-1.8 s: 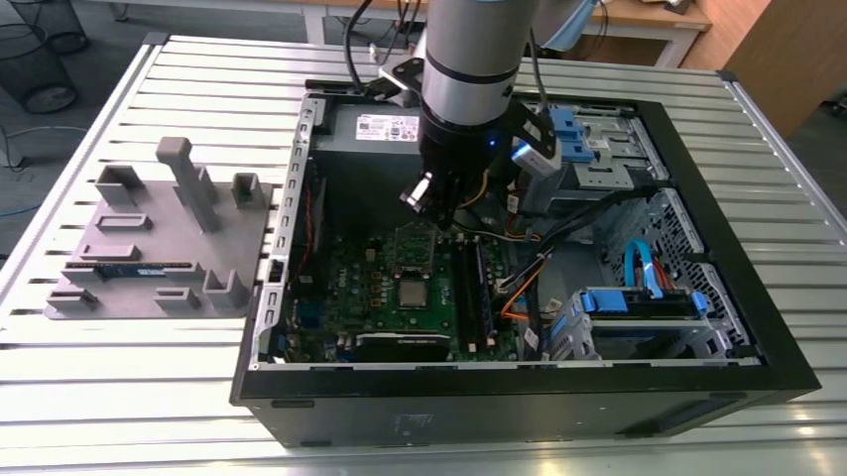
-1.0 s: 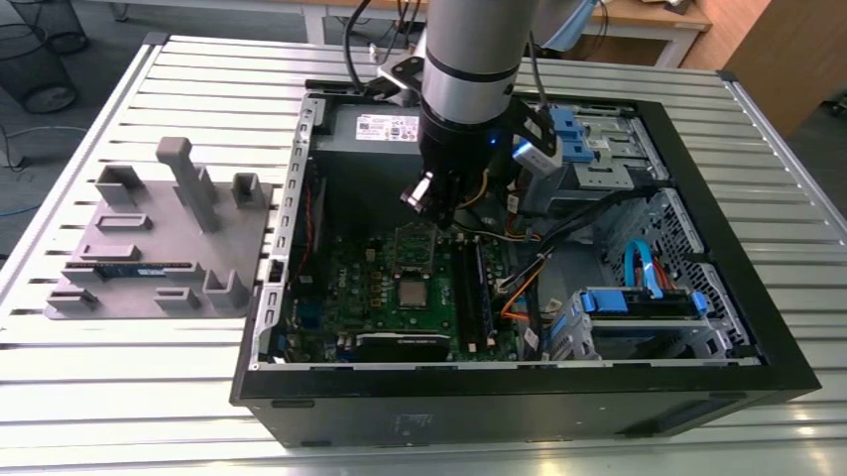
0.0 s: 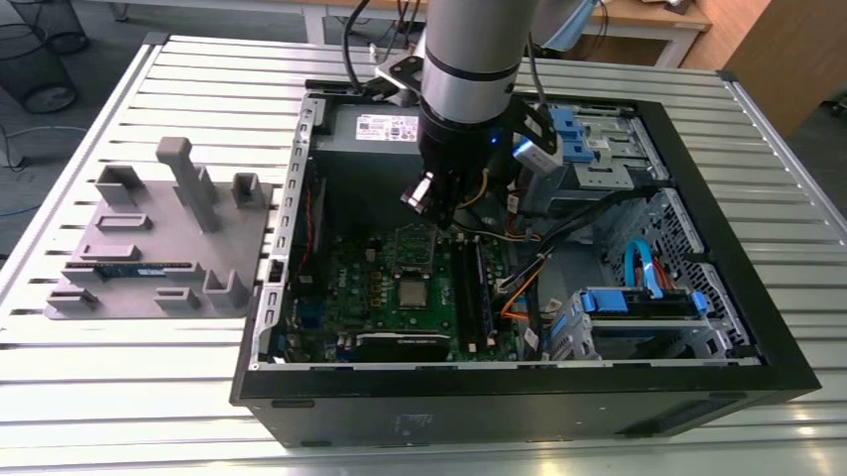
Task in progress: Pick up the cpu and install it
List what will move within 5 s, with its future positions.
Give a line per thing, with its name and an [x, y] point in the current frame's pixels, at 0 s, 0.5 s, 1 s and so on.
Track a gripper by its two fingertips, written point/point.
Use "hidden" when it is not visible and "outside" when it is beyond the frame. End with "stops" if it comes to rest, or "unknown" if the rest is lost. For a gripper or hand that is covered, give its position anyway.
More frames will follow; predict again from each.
metal CPU socket cover: [414, 249] [414, 249] [414, 249] [414, 249] [414, 249] [414, 250] [414, 252] [414, 255] [413, 258] [413, 264] [413, 272]
gripper: [445, 227]/[445, 228] [445, 228]/[445, 228] [445, 229]/[445, 229] [445, 228]/[445, 229] [445, 228]/[445, 228] [445, 228]/[445, 228] [445, 230]/[444, 230] [444, 234]/[444, 234] [444, 238]/[444, 239] [444, 243]/[444, 244] [445, 249]/[444, 249]

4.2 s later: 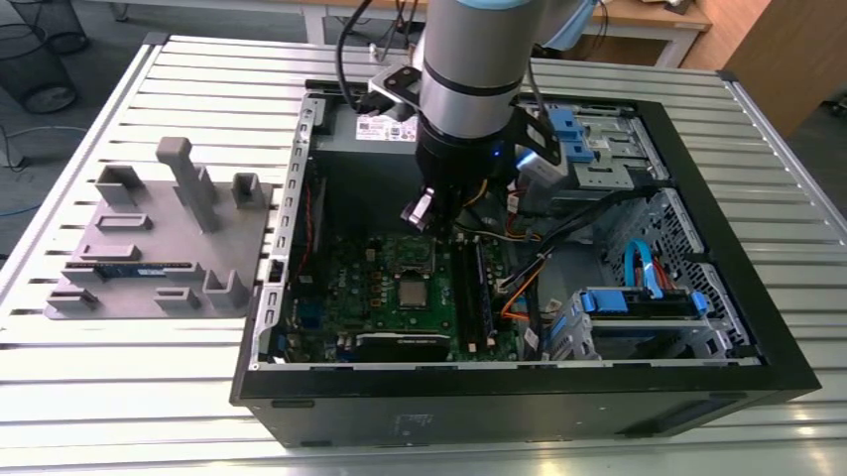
metal CPU socket cover: [413, 259] [413, 267] [413, 276] [413, 284] [413, 292] stops
gripper: [444, 240]/[444, 241] [445, 246]/[444, 246] [445, 251]/[445, 252] [445, 254]/[445, 254] [445, 255]/[445, 255] [445, 255]/[445, 255] [440, 255]/[440, 256] [440, 255]/[439, 256] stops

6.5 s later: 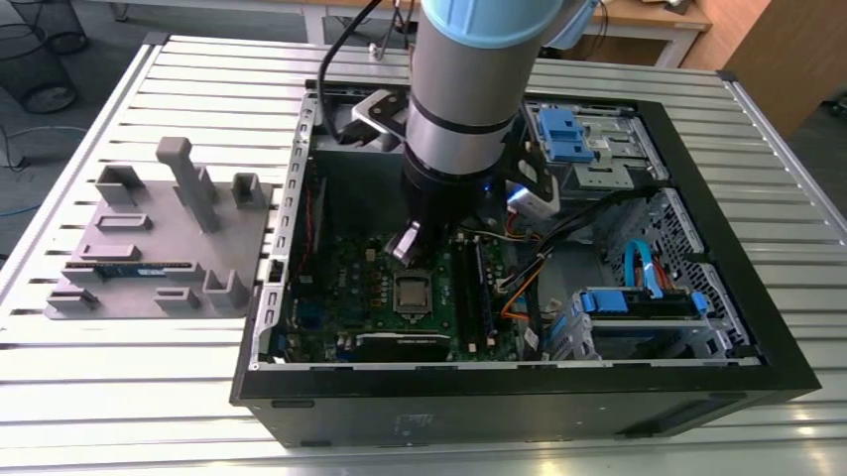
gripper: [431, 270]/[430, 270] [430, 271]/[430, 271] [430, 271]/[430, 272] [430, 272]/[430, 272] [430, 271]/[430, 271] [430, 269]/[430, 269] [431, 263]/[431, 264] [431, 261]/[431, 261] [431, 256]/[430, 256] [430, 249]/[430, 250] [432, 246]/[432, 247]

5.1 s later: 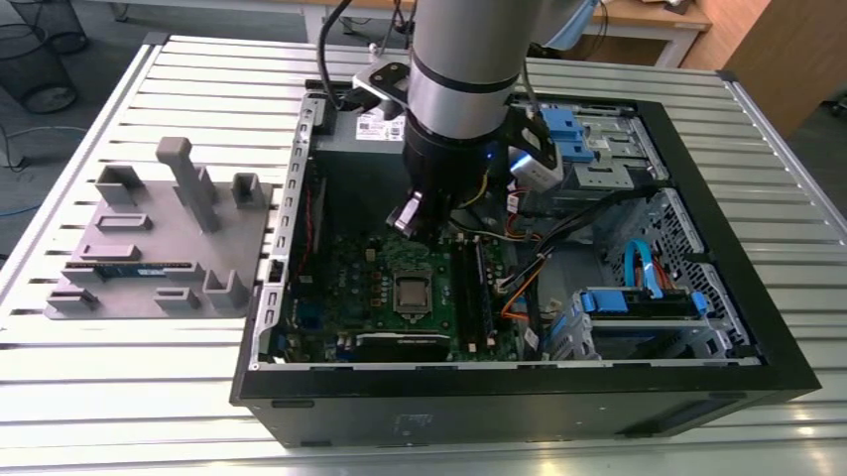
gripper: [433, 246]/[433, 247] [440, 245]/[439, 245] [443, 241]/[442, 241] [447, 237]/[447, 238] [452, 234]/[451, 234] stops

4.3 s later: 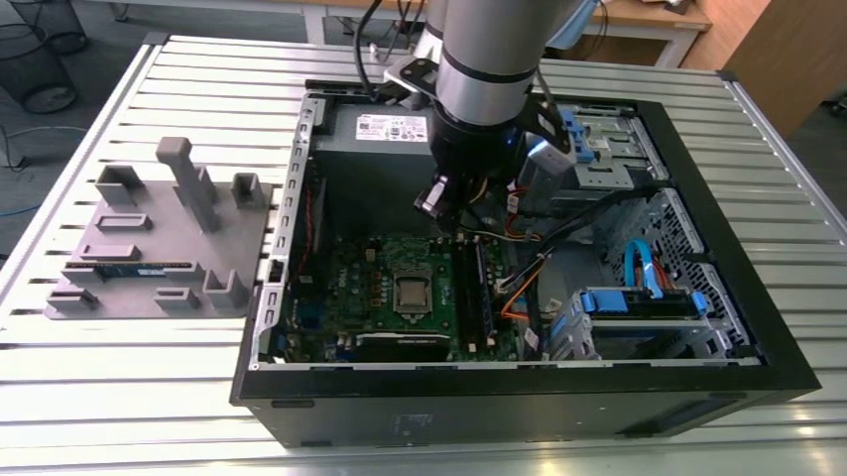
gripper: [453, 230]/[452, 230] [452, 232]/[452, 232] [452, 233]/[452, 233] [452, 235]/[451, 235] [451, 237]/[451, 237] [451, 240]/[450, 240] [451, 243]/[450, 243] [450, 245]/[450, 245] stops

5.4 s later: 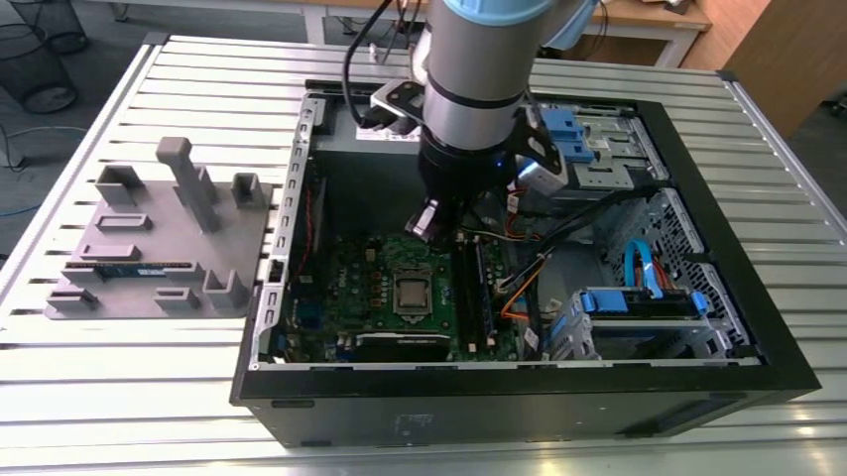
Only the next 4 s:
gripper: [446, 251]/[445, 252] [444, 253]/[444, 254] [444, 255]/[444, 255] [441, 256]/[441, 256] [438, 257]/[438, 258] [438, 260]/[438, 261] stops

